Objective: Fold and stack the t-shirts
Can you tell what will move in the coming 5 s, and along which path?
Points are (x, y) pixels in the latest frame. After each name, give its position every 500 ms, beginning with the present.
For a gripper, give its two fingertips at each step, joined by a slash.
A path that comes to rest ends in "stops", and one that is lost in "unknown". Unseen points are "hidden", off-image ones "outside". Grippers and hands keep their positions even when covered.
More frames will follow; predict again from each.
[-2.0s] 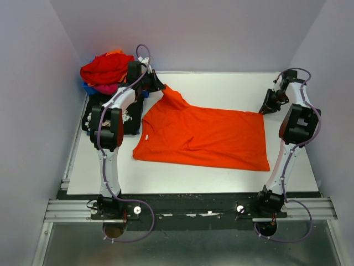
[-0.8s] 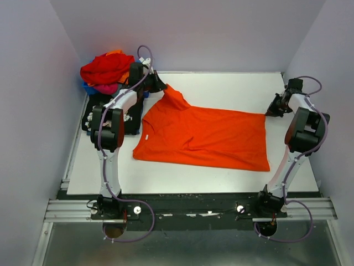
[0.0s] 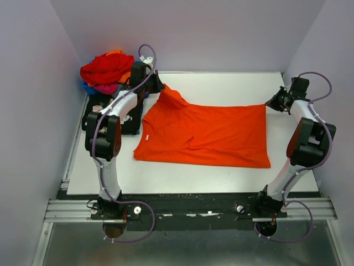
orange t-shirt: (202, 132) (202, 135) (202, 137) (202, 140) (202, 142) stops
robot's left gripper: (165, 87)/(165, 87) (165, 98)/(165, 98) (160, 102)/(160, 102) (157, 112)/(157, 112) (152, 123)/(152, 123) (153, 139)/(153, 139) (153, 150)/(154, 149) (149, 133)/(157, 131) (151, 119)/(156, 116) (148, 124)/(154, 121) (145, 119)/(153, 115)
robot's right gripper: (266, 104)/(266, 104) (264, 111)/(264, 111) (269, 114)/(269, 114) (271, 120)/(271, 120) (269, 127)/(269, 127) (266, 137)/(266, 137) (270, 135)/(271, 138) (262, 127)/(266, 131) (252, 135)/(252, 135) (264, 143)/(264, 143) (264, 135)/(264, 135)

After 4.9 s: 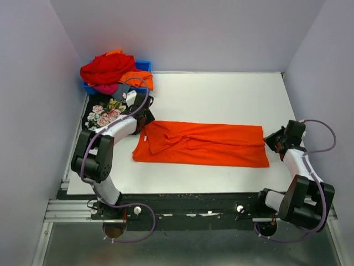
orange t-shirt: (202, 144) (202, 144) (202, 144) (202, 142) (206, 133) stops
robot's left gripper: (142, 123)/(150, 118) (146, 130)/(146, 130) (151, 122)/(151, 122) (160, 119)/(160, 119) (171, 98)/(171, 98) (172, 97)/(172, 97) (167, 103)/(167, 103) (172, 100)/(172, 100) (166, 100)/(172, 98) (175, 103)/(181, 101) (175, 112)/(181, 110)
robot's right gripper: (265, 139)/(265, 139) (256, 129)/(256, 129) (255, 130)/(255, 130) (259, 141)/(259, 141) (248, 148)/(248, 148) (254, 141)/(254, 141) (252, 148)/(252, 148) (250, 151)/(250, 151) (246, 132)/(246, 132) (228, 119)/(228, 119) (226, 119)/(226, 119)

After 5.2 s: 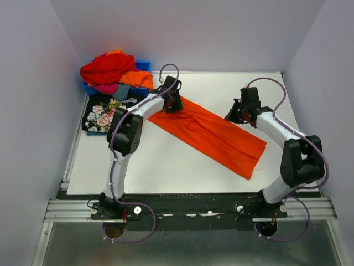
orange t-shirt: (205, 133) (205, 133) (205, 133) (205, 133) (205, 133) (205, 133) (205, 133) (205, 133) (205, 131) (202, 125) (203, 127)
robot's left gripper: (173, 112)/(180, 110) (176, 109)/(181, 107) (178, 115)/(178, 115) (180, 118)/(180, 118) (179, 124)/(179, 124) (179, 129)/(184, 126) (173, 120)/(180, 117) (170, 100)/(170, 100) (172, 100)/(172, 100) (172, 94)/(172, 94) (178, 94)/(178, 94)
robot's right gripper: (225, 119)/(225, 119) (225, 118)/(225, 118) (225, 118)/(225, 118) (225, 118)/(225, 118) (225, 118)/(225, 118) (225, 118)/(225, 118) (225, 118)/(225, 118) (225, 119)/(225, 119) (225, 119)/(225, 119) (239, 135)/(239, 135) (235, 146)/(235, 146)

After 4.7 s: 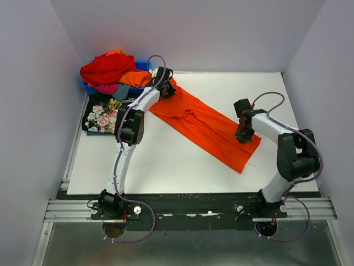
orange t-shirt: (202, 125) (204, 128) (188, 140) (188, 139) (189, 139) (189, 139) (189, 139) (189, 139) (189, 139) (189, 139) (191, 136)
robot's left gripper: (173, 94)/(173, 94) (181, 94)/(181, 94) (194, 98)/(194, 98) (195, 93)/(196, 93) (191, 86)/(196, 84) (165, 116)/(174, 112) (161, 123)/(169, 120) (162, 121)/(170, 117) (163, 117)/(170, 113) (163, 108)/(170, 104) (165, 105)/(170, 102)
robot's right gripper: (241, 142)/(241, 142) (229, 153)/(229, 153) (189, 174)/(189, 174) (210, 150)/(210, 150) (212, 117)/(212, 117) (203, 104)/(208, 107) (206, 106)/(209, 107) (210, 102)/(210, 102) (208, 102)/(213, 105) (204, 109)/(208, 112) (208, 110)/(208, 110)

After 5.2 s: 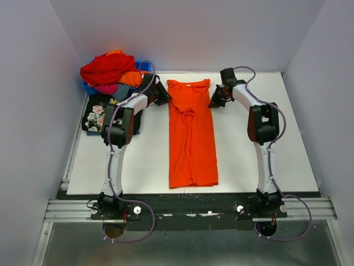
robot's left gripper: (168, 101)/(171, 98) (165, 102)/(170, 98) (164, 99)/(169, 96) (181, 95)/(185, 94) (183, 100)/(184, 99) (182, 100)/(184, 99) (182, 100)/(184, 99) (182, 100)/(184, 99) (182, 100)/(184, 99) (179, 99)/(186, 97) (167, 126)/(176, 124)
robot's right gripper: (209, 107)/(209, 107) (214, 108)/(220, 111) (201, 148)/(204, 148) (190, 169)/(193, 169) (191, 178)/(195, 178) (190, 179)/(194, 179) (190, 179)/(193, 179) (193, 181)/(193, 181) (192, 184)/(193, 184) (199, 179)/(203, 179) (218, 175)/(225, 177)

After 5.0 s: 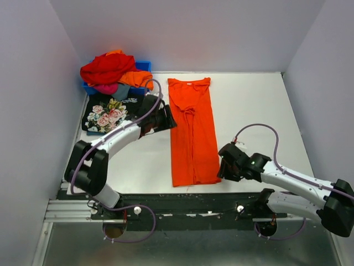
orange t-shirt: (193, 132) (193, 132) (193, 132) (193, 132) (193, 132) (193, 132) (193, 129) (192, 116) (192, 113) stops
robot's left gripper: (167, 127)/(176, 125) (160, 166)/(169, 164) (170, 180)/(176, 178) (175, 181)/(175, 181) (173, 182)/(174, 182) (173, 184)/(175, 183) (178, 174)/(178, 174) (175, 127)/(175, 127) (174, 118)/(174, 118) (170, 111)/(170, 111) (165, 117)/(173, 112)
robot's right gripper: (218, 175)/(225, 177) (217, 179)/(220, 179) (216, 179)/(222, 180) (220, 180)/(226, 181) (218, 181)/(220, 182) (218, 182)/(218, 182) (215, 172)/(215, 172) (219, 131)/(219, 131) (214, 118)/(214, 118) (214, 111)/(214, 111) (215, 122)/(221, 125)

